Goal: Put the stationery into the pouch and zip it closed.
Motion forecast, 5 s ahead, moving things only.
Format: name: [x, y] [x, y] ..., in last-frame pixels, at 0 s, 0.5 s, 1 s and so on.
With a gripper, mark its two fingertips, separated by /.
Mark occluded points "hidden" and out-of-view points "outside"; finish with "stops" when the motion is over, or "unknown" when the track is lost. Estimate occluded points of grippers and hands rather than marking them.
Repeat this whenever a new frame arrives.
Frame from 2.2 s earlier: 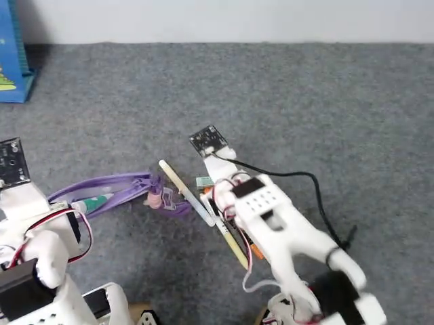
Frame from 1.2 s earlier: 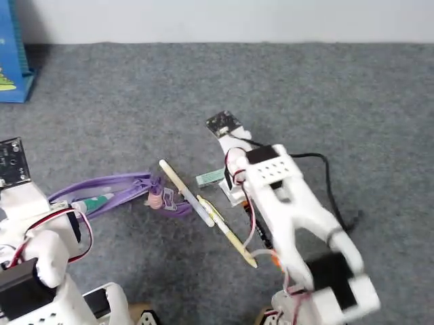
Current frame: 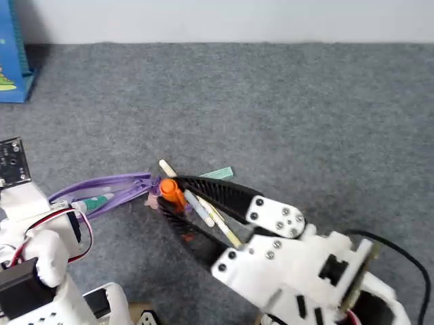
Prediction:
orange and black pen: [178, 209] [151, 195] [123, 182] [136, 187] [118, 160] [115, 162] [124, 186] [104, 198] [92, 207] stops
right gripper: [159, 198]/[173, 178] [133, 178]/[148, 160] [107, 157]/[122, 141] [119, 160]/[133, 146] [101, 131]/[118, 115] [99, 136]/[115, 121] [134, 169]/[149, 155] [177, 187]/[197, 172] [203, 202]/[226, 185] [205, 208]/[225, 194] [211, 210]/[221, 203]

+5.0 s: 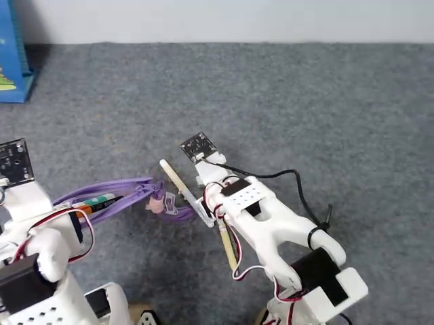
purple mesh zipper pouch: [108, 200] [108, 200] [108, 200] [108, 200] [108, 200] [108, 200] [108, 201] [105, 202] [99, 203] [93, 203] [90, 204]
orange and black pen: [92, 209] [92, 209] [92, 209] [92, 209] [92, 209] [92, 208] [92, 207] [88, 207] [81, 207] [74, 208] [71, 208]
pale yellow pen: [224, 236] [232, 225] [207, 192] [160, 177] [114, 162] [114, 177] [114, 191] [108, 199] [97, 204] [87, 208] [83, 209]
green and white marker: [89, 202] [89, 202] [89, 202] [89, 202] [89, 202] [89, 202] [89, 202] [85, 203] [78, 204] [72, 205] hidden
left gripper: [62, 205]/[66, 209] [62, 205]/[66, 209] [62, 205]/[66, 209] [62, 205]/[66, 209] [62, 205]/[66, 209] [62, 205]/[66, 209] [62, 205]/[66, 209] [59, 206]/[63, 210] [53, 208]/[57, 212] [47, 210]/[51, 214] [44, 211]/[48, 215]
right gripper: [211, 211]/[221, 204] [209, 200]/[219, 192] [185, 176]/[198, 165] [138, 159]/[152, 146] [90, 143]/[106, 127] [122, 150]/[145, 132] [155, 158]/[183, 136] [170, 170]/[198, 148] [173, 185]/[199, 165] [176, 200]/[200, 182] [183, 208]/[203, 193]

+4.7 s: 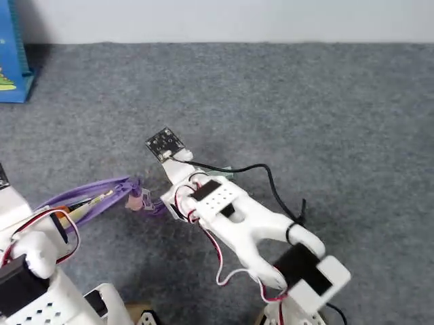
purple mesh zipper pouch: [90, 204] [90, 204] [90, 204] [90, 204] [90, 204] [90, 204] [90, 204] [107, 201] [113, 200] stops
orange and black pen: [71, 208] [71, 208] [71, 208] [71, 208] [71, 208] [71, 208] [71, 208] [88, 200] [92, 198] stops
pale yellow pen: [83, 209] [83, 209] [83, 209] [83, 209] [83, 209] [83, 209] [83, 209] [99, 204] [102, 202] stops
cream pen with pale blue cap: hidden hidden hidden [221, 231] [223, 236] [211, 220] [195, 198] [181, 161] [154, 167] [128, 188] [128, 195]
left gripper: [44, 211]/[48, 215] [44, 211]/[48, 215] [45, 211]/[49, 215] [45, 211]/[49, 215] [45, 211]/[49, 215] [45, 211]/[49, 215] [45, 211]/[49, 215] [64, 205]/[68, 209] [71, 204]/[75, 208] stops
right gripper: [178, 206]/[200, 189] [186, 209]/[205, 196] [195, 213]/[209, 202] [202, 217]/[212, 208] [200, 219]/[209, 212] [188, 206]/[199, 196] [175, 190]/[189, 177] [172, 149]/[199, 139] [150, 153]/[176, 143] [120, 183]/[140, 166] [140, 187]/[165, 164]

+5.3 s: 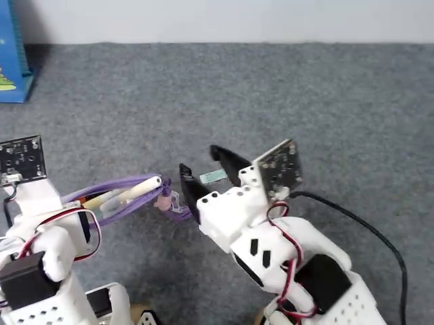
purple mesh zipper pouch: [113, 200] [113, 200] [113, 200] [113, 200] [113, 200] [113, 200] [106, 197] [95, 193] [92, 192] stops
orange and black pen: [92, 198] [92, 198] [92, 198] [92, 198] [92, 198] [92, 198] [89, 198] [84, 198] stops
cream pen with pale blue cap: [130, 194] [129, 195] [122, 201] [119, 202] [116, 201] [112, 201] [105, 201] [97, 201] stops
left gripper: [71, 204]/[75, 208] [71, 204]/[75, 208] [71, 203]/[75, 207] [71, 203]/[75, 207] [71, 203]/[75, 207] [71, 203]/[75, 207] [62, 200]/[66, 204] [48, 195]/[52, 199] [44, 195]/[48, 199] stops
right gripper: [181, 165]/[212, 146] [175, 167]/[180, 162] [152, 188]/[157, 182] [176, 178]/[181, 172] [160, 186]/[164, 180] [143, 194]/[148, 188] [161, 188]/[168, 183] [201, 174]/[212, 168] [211, 171]/[225, 167] [214, 172]/[231, 171] [216, 174]/[237, 176]

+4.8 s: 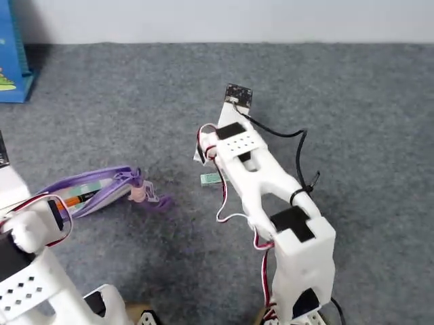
purple mesh zipper pouch: [91, 192] [91, 192] [90, 191] [90, 191] [90, 191] [90, 191] [90, 191] [89, 191] [89, 190] [89, 190] [100, 190]
mint green eraser: [219, 179] [219, 185] [219, 187] [219, 187] [219, 187] [221, 187] [222, 187] [220, 188] hidden hidden [233, 167]
left gripper: [42, 196]/[46, 200] [42, 196]/[46, 200] [42, 196]/[46, 200] [42, 196]/[46, 200] [42, 196]/[46, 200] [42, 196]/[46, 200] [42, 196]/[46, 200] [42, 196]/[46, 200] [41, 195]/[45, 199] [41, 195]/[45, 199] [55, 192]/[60, 196]
right gripper: [216, 172]/[234, 173] [218, 176]/[243, 179] [218, 178]/[250, 185] [208, 181]/[257, 193] [206, 185]/[250, 198] [226, 180]/[247, 184] [232, 183]/[245, 175] [224, 191]/[235, 175] [219, 200]/[227, 184] [221, 196]/[228, 184] [224, 181]/[238, 168]

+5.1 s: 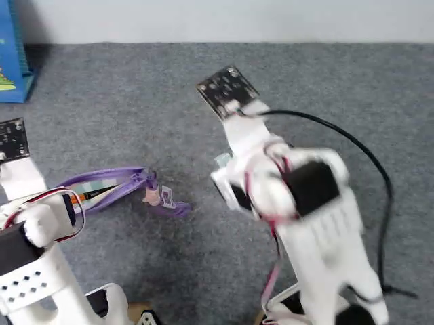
purple mesh zipper pouch: [103, 190] [103, 190] [103, 191] [103, 192] [104, 191] [104, 191] [104, 191] [105, 193] [113, 191] [155, 190] [178, 180]
orange and black pen: [88, 196] [88, 196] [88, 196] [88, 196] [89, 196] [89, 196] [89, 196] [89, 196] hidden hidden [175, 187]
cream pen with pale blue cap: [97, 199] [97, 199] [97, 199] [97, 199] [100, 199] [101, 198] [101, 198] [103, 198] [113, 191] [148, 188] hidden
mint green eraser: [233, 167] [165, 177] [118, 169] [104, 177] [101, 186] [100, 190] [100, 190] hidden hidden hidden hidden
left gripper: [59, 192]/[63, 196] [60, 192]/[64, 196] [60, 192]/[64, 196] [60, 192]/[64, 196] [60, 193]/[64, 197] [60, 193]/[64, 197] [60, 193]/[64, 197] [60, 193]/[64, 197] [85, 179]/[89, 183] [162, 177]/[166, 181] [208, 177]/[212, 181]
right gripper: [225, 177]/[240, 165] [153, 186]/[173, 171] [105, 175]/[127, 159] [92, 181]/[109, 164] [139, 190]/[157, 173] [152, 203]/[174, 180] [145, 200]/[168, 180] [147, 194]/[162, 183] [166, 226]/[178, 212] [183, 249]/[196, 234] [186, 256]/[201, 241]

